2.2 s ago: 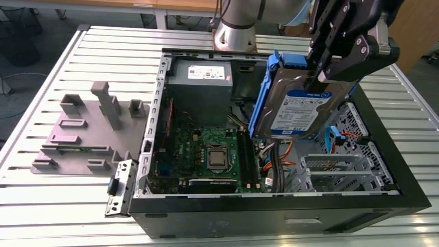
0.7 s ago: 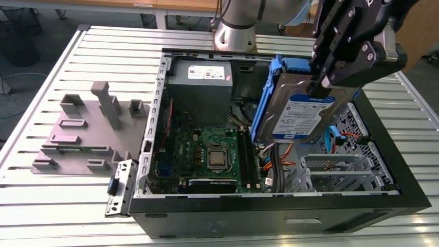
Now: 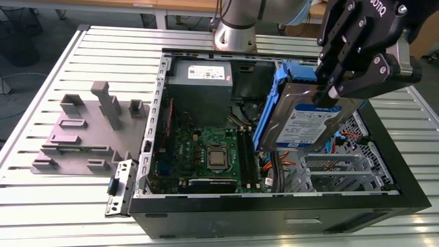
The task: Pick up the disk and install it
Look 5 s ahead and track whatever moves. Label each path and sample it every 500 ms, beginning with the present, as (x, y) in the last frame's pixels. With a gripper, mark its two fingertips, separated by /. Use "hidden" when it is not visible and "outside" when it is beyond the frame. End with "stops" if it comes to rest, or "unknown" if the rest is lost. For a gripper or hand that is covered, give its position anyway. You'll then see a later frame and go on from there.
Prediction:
hard disk in blue caddy: (311, 110) (314, 116) (319, 119) (327, 120) (335, 121) (343, 123) (351, 124) (358, 124) (363, 125) (366, 126) (367, 128)
gripper: (313, 86)/(318, 102) (317, 93)/(322, 109) (320, 97)/(326, 113) (327, 97)/(333, 114) (337, 98)/(344, 115) (348, 99)/(355, 116) (358, 100)/(365, 116) (366, 101)/(374, 118) (373, 103)/(382, 119) (376, 104)/(386, 120) (378, 105)/(387, 121)

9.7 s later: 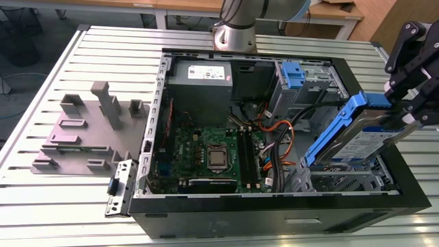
hard disk in blue caddy: (368, 130) (368, 130) (367, 130) (367, 130) (367, 130) (367, 131) (368, 132) (367, 132) (365, 133) (362, 136) (359, 139)
gripper: (378, 108)/(387, 123) (378, 108)/(387, 124) (378, 109)/(387, 125) (378, 109)/(386, 125) (378, 109)/(386, 125) (379, 111)/(387, 126) (379, 111)/(387, 127) (377, 111)/(385, 127) (376, 112)/(384, 128) (373, 116)/(381, 131) (369, 120)/(377, 136)

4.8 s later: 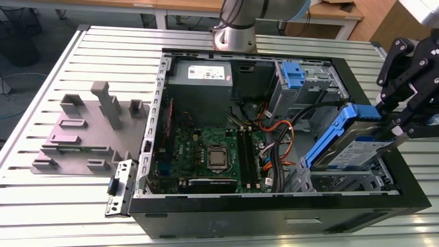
hard disk in blue caddy: (361, 137) (357, 141) (353, 144) (350, 147) (348, 150) (345, 152) (342, 155) (340, 156) (339, 157) (337, 159) (335, 161)
gripper: (371, 118)/(378, 134) (367, 123)/(375, 138) (364, 128)/(371, 143) (361, 132)/(368, 148) (358, 137)/(365, 152) (355, 141)/(361, 156) (352, 145)/(358, 160) (350, 148)/(355, 163) (347, 151)/(352, 166) stops

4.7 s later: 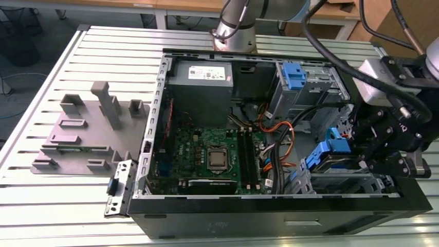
hard disk in blue caddy: (337, 159) (334, 163) (331, 166) (328, 169) stops
gripper: (346, 152)/(352, 167) (346, 150)/(353, 169) (346, 150)/(353, 169) (345, 146)/(355, 172) (344, 146)/(354, 172) (339, 145)/(349, 171) stops

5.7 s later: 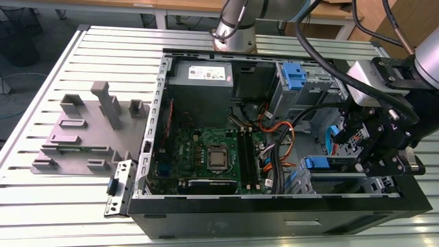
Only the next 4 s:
gripper: (338, 142)/(348, 167) (340, 139)/(350, 165) (341, 137)/(351, 163) (340, 134)/(350, 160) (337, 131)/(347, 156) (339, 131)/(349, 156) (339, 132)/(349, 157) stops

